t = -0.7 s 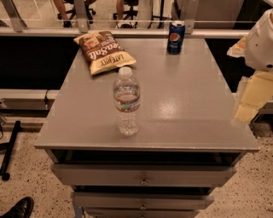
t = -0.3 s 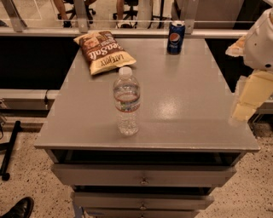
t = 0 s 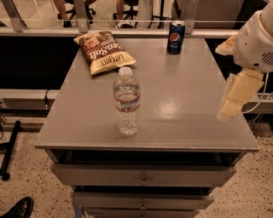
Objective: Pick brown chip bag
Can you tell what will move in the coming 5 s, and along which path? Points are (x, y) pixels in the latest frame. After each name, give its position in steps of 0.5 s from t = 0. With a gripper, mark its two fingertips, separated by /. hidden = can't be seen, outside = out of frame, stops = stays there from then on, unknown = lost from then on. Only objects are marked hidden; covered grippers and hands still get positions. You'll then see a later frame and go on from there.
brown chip bag: (103, 52) (103, 52) (103, 52) (103, 52) (103, 52) (103, 52) (103, 52) (103, 52) (102, 50) (101, 47) (106, 42)
robot gripper with yellow fingers: (223, 118)/(216, 51) (178, 100)/(172, 41) (155, 91)/(151, 36) (143, 86)/(144, 33) (131, 79)/(139, 29) (121, 71)/(135, 27) (113, 70)/(130, 32) (106, 70)/(122, 39) (103, 66)/(115, 44) (103, 61)/(111, 49) (110, 51)/(114, 42)

